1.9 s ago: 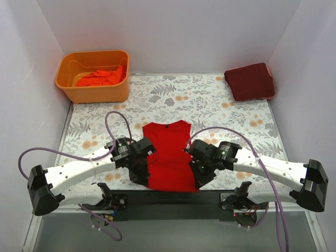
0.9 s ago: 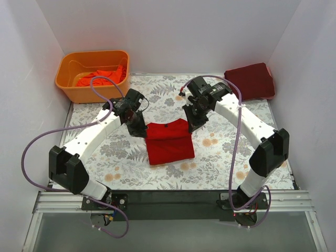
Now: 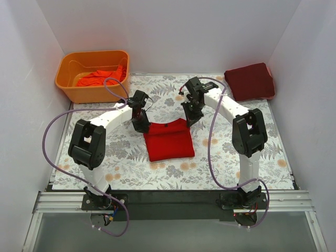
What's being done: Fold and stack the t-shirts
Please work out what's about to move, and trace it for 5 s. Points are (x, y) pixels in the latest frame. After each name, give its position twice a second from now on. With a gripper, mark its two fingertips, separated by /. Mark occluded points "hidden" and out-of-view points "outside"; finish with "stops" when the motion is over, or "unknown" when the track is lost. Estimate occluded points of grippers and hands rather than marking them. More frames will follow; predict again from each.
red t-shirt: (169, 140) (169, 139) (169, 139) (168, 135) (168, 132) (166, 132) stops
robot's left gripper: (146, 133)/(147, 132) (145, 131)/(149, 129) (147, 132)/(153, 129) (156, 124)/(159, 122) (155, 121)/(160, 116) (152, 134)/(154, 132) (147, 144)/(149, 142) (151, 118)/(153, 116) (149, 117)/(152, 115) (148, 115)/(160, 112) (181, 142)/(188, 145)
robot's right gripper: (188, 126)/(188, 126) (188, 126)/(189, 125) (182, 130)/(185, 129) (175, 121)/(178, 121) (180, 117)/(183, 118) (169, 143)/(171, 144) (184, 141)/(185, 142) (178, 109)/(180, 110) (184, 113)/(186, 115) (199, 117)/(207, 118) (213, 132)/(226, 135)

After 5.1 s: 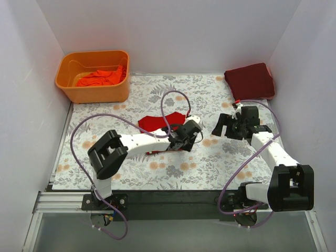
red t-shirt: (164, 133) (164, 133) (164, 134) (166, 135) (174, 123) (198, 102) (232, 80) (242, 73) (246, 73) (249, 75) (250, 76)
robot's left gripper: (182, 142)/(189, 145) (186, 145)/(191, 148) (186, 145)/(187, 146) (187, 143)/(188, 143) (176, 131)/(191, 135) (134, 138)/(150, 136) (136, 150)/(152, 148) (138, 150)/(153, 147) (138, 151)/(153, 149) stops
robot's right gripper: (213, 133)/(226, 135) (209, 138)/(222, 140) (196, 138)/(205, 143) (177, 135)/(182, 140) (184, 129)/(184, 129) (211, 97)/(211, 97) (241, 75)/(241, 75) (259, 72)/(259, 72) (261, 79)/(261, 79) (265, 81)/(266, 81) (264, 74)/(276, 73)

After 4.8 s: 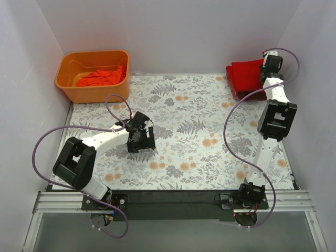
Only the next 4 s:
robot's left gripper: (138, 152)/(154, 149) (138, 153)/(154, 150) (138, 153)/(153, 150) (138, 154)/(153, 150) (138, 154)/(153, 150) (138, 154)/(153, 151) (136, 140)/(152, 136) (107, 129)/(124, 120) (97, 142)/(113, 131)
robot's right gripper: (266, 81)/(272, 80) (244, 72)/(256, 68) (228, 88)/(237, 82) (237, 86)/(237, 86) (241, 83)/(241, 83) (231, 94)/(236, 90) (223, 80)/(238, 76) (252, 111)/(275, 112) (245, 127)/(266, 128)

